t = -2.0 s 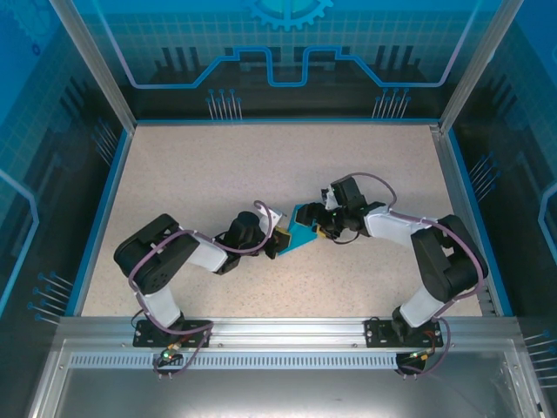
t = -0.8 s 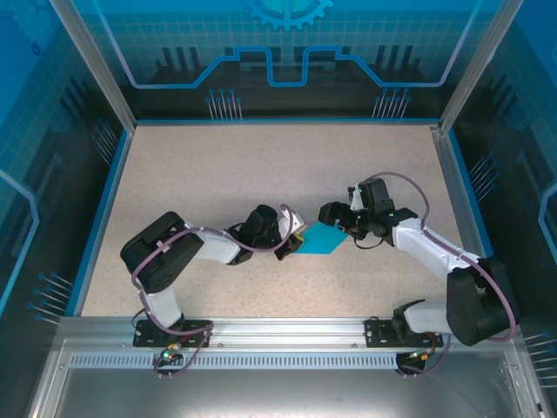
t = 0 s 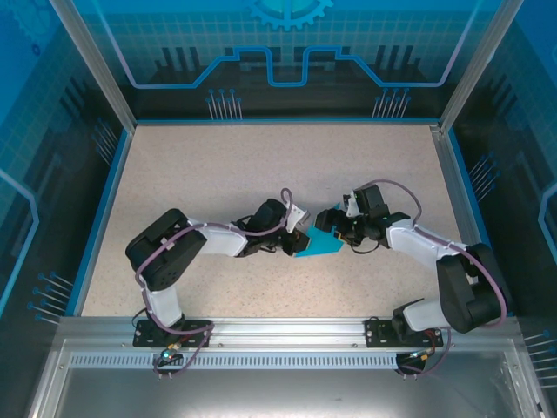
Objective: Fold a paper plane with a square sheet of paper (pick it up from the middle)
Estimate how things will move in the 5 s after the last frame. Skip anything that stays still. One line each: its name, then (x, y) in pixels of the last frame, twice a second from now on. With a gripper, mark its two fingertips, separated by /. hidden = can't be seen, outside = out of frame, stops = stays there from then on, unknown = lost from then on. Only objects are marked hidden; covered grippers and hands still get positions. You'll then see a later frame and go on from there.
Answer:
robot's left gripper: (307, 241)/(309, 242) (312, 246)/(314, 247) (315, 247)/(317, 248) (315, 249)/(316, 249) (315, 249)/(318, 249) (309, 246)/(316, 248) (306, 240)/(313, 240) (317, 241)/(320, 240) (320, 243)/(320, 243) stops
robot's right gripper: (316, 225)/(334, 235) (320, 226)/(336, 235) (321, 229)/(336, 237) (321, 230)/(335, 237) (323, 233)/(337, 240) (325, 233)/(338, 240) (327, 234)/(338, 240) (329, 235)/(338, 241) stops

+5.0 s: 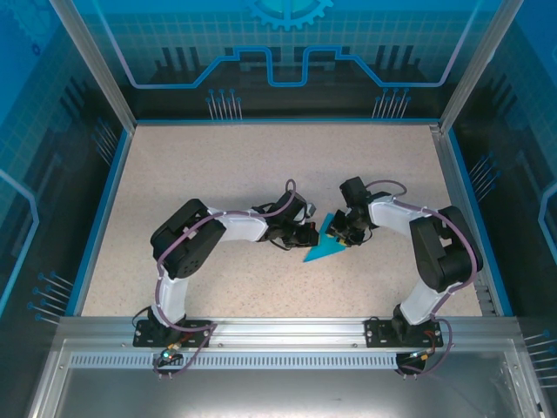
robot's right gripper: (331, 236)/(338, 241) (330, 236)/(338, 241) (330, 236)/(338, 242) (329, 236)/(338, 242) (329, 236)/(338, 242) (328, 235)/(338, 241) (332, 217)/(341, 222) (324, 230)/(328, 233) (326, 233)/(330, 236) stops

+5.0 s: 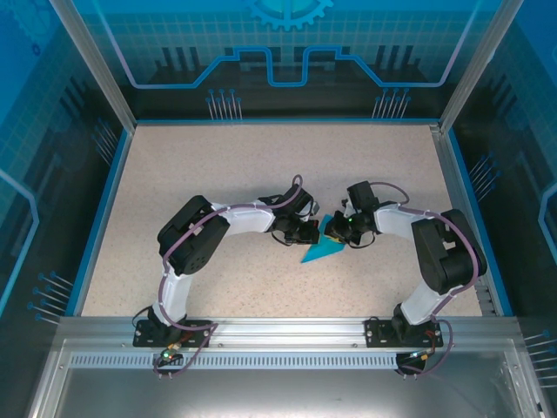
robot's right gripper: (325, 235)/(328, 236) (324, 239)/(325, 240) (324, 239)/(324, 239) (323, 238)/(323, 238) (323, 238)/(323, 238) (329, 233)/(329, 233) (333, 225)/(334, 225) (322, 237)/(322, 237) (331, 232)/(331, 232) (337, 226)/(338, 226) (349, 210)/(349, 210)

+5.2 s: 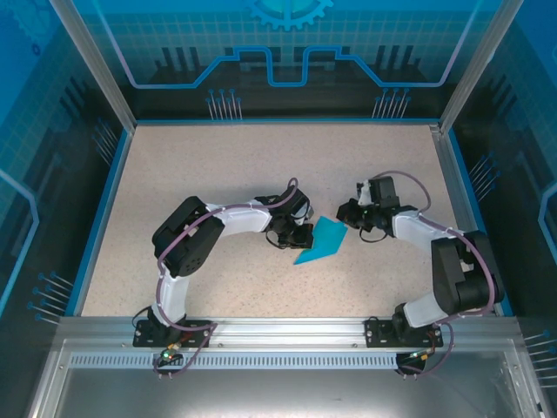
robot's right gripper: (337, 215)/(338, 216) (329, 234)/(330, 234) (336, 231)/(336, 232) (342, 224)/(343, 224) (334, 227)/(335, 227) (337, 229)/(338, 229) (341, 220)/(342, 220) (320, 241)/(321, 241) (317, 242)/(317, 242) stops

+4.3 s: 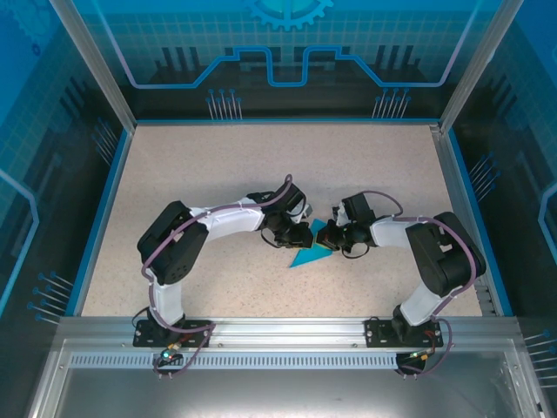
robot's left gripper: (306, 248)/(309, 248) (306, 253)/(309, 252) (305, 254)/(308, 254) (305, 253)/(307, 253) (304, 254)/(305, 254) (303, 255)/(306, 255) (303, 258)/(305, 258) (299, 259)/(301, 259) (298, 258)/(300, 257) (297, 256)/(300, 256) (295, 260)/(297, 260)

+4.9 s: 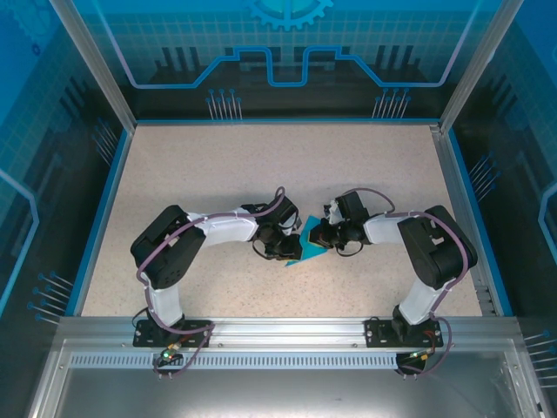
robot's left gripper: (295, 260)/(298, 259) (292, 261)/(294, 261) (291, 261)/(292, 261) (288, 262)/(290, 262) (285, 265)/(286, 265) (290, 254)/(291, 254) (288, 261)/(288, 261) (287, 262)/(287, 262) (287, 262)/(287, 262) (288, 260)/(289, 260) (292, 259)/(293, 259)
robot's right gripper: (309, 241)/(309, 241) (309, 241)/(310, 241) (309, 241)/(309, 241) (309, 241)/(309, 241) (309, 241)/(309, 241) (309, 241)/(309, 241) (309, 241)/(309, 241) (311, 239)/(312, 239) (298, 249)/(299, 249) stops

